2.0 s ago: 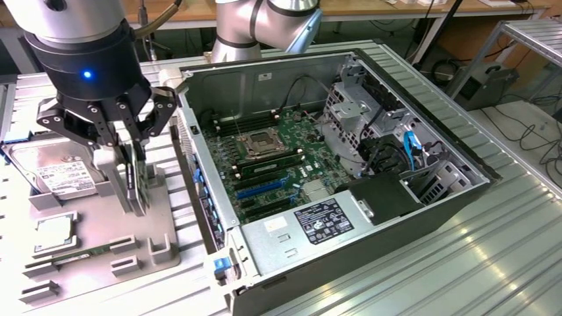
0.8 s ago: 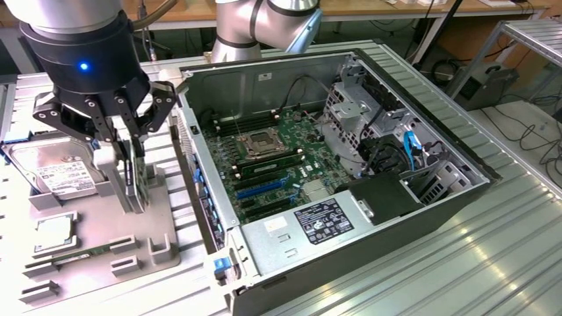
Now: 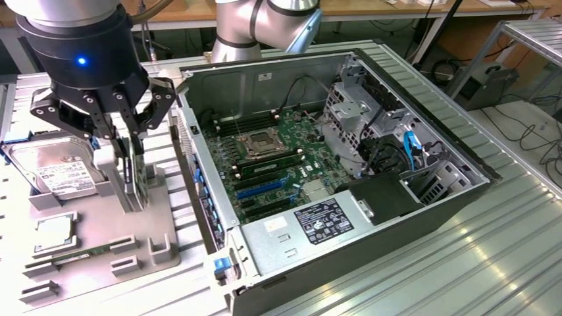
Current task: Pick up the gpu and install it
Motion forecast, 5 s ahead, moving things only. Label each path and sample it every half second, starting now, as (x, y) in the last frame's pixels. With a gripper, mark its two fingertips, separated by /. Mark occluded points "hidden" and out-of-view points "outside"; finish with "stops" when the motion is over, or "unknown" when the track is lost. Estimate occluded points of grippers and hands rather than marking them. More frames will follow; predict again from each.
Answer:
graphics card: (133, 172) (133, 170) (133, 169) (132, 167) (132, 164) (131, 162) (130, 159) (130, 157) (130, 154) stops
gripper: (138, 149)/(124, 152) (137, 148)/(123, 150) (137, 146)/(123, 148) (136, 144)/(122, 146) (135, 141)/(121, 143) (134, 138)/(120, 141) (133, 136)/(119, 138) (133, 133)/(118, 135) (132, 131)/(117, 133) (131, 129)/(116, 132) (130, 127)/(115, 129)

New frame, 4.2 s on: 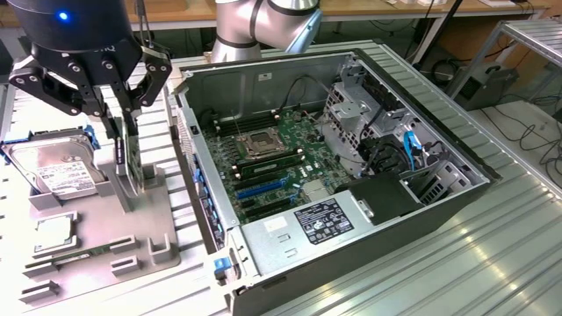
graphics card: (130, 154) (129, 152) (129, 150) (128, 148) (128, 146) (127, 145) (126, 143) (125, 141) (128, 140) (131, 139) (134, 138)
gripper: (132, 130)/(117, 132) (131, 128)/(116, 131) (130, 126)/(115, 128) (129, 123)/(114, 125) (128, 120)/(113, 123) (127, 118)/(112, 120) (127, 115)/(111, 118) (127, 115)/(111, 117) (127, 115)/(111, 117) (133, 114)/(117, 116) (137, 114)/(121, 116)

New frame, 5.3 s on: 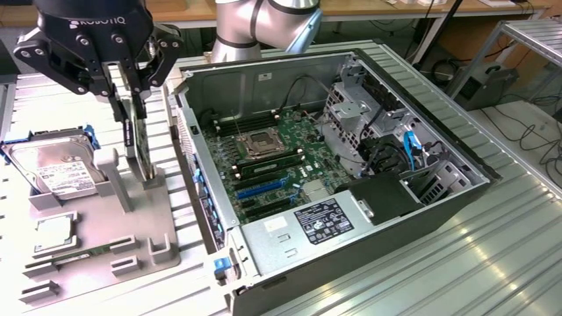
graphics card: (136, 138) (140, 137) (144, 136) (148, 135) (152, 134) (157, 133) (161, 131) (166, 130) (170, 130) (175, 129) (180, 128)
gripper: (140, 113)/(124, 115) (143, 113)/(128, 115) (147, 112)/(132, 114) (151, 111)/(136, 114) (155, 111)/(140, 113) (161, 110)/(146, 112) (165, 109)/(150, 111) (169, 108)/(155, 110) (174, 108)/(160, 109) (178, 107)/(164, 109) (183, 106)/(168, 108)

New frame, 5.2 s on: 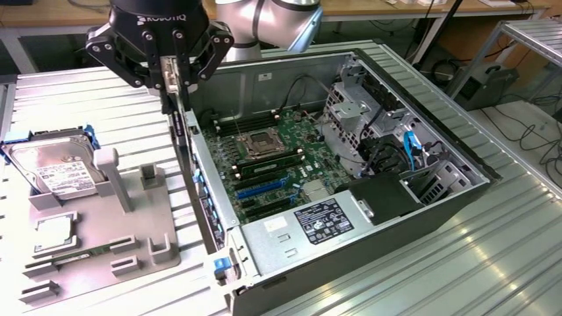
graphics card: (182, 128) (187, 127) (192, 126) (196, 125) (201, 124) (205, 124) (210, 123) (214, 122) (218, 121) (222, 120) (226, 119)
gripper: (184, 106)/(170, 108) (190, 105)/(176, 107) (194, 104)/(180, 106) (199, 103)/(186, 105) (204, 103)/(190, 105) (208, 102)/(194, 104) (212, 101)/(199, 103) (216, 101)/(203, 102) (220, 100)/(207, 102) (223, 99)/(210, 101) (227, 99)/(214, 100)

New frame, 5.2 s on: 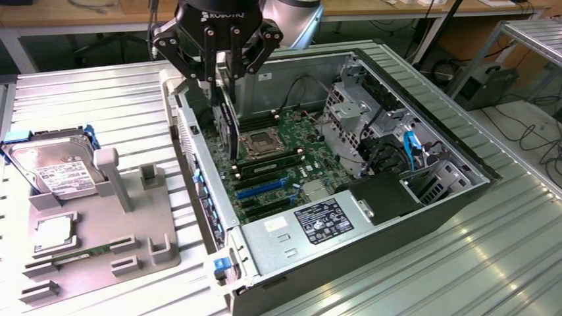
graphics card: (227, 118) (231, 118) (234, 118) (239, 118) (245, 118) (252, 118) (258, 117) (262, 116) (267, 115) (272, 114) (276, 112)
gripper: (228, 98)/(216, 100) (232, 98)/(220, 99) (235, 97)/(222, 99) (239, 98)/(227, 100) (246, 98)/(233, 99) (252, 98)/(240, 99) (257, 98)/(245, 100) (262, 98)/(250, 99) (266, 97)/(255, 98) (271, 95)/(260, 96) (275, 92)/(264, 94)

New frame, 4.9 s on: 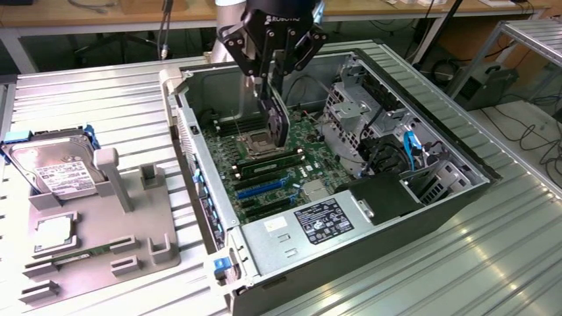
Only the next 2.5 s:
graphics card: (275, 112) (279, 109) (283, 105) (288, 103) (294, 102) (300, 101)
gripper: (274, 93)/(263, 94) (277, 89)/(267, 91) (282, 86)/(272, 87) (288, 84)/(278, 85) (295, 84)/(286, 85) (301, 84)/(292, 85)

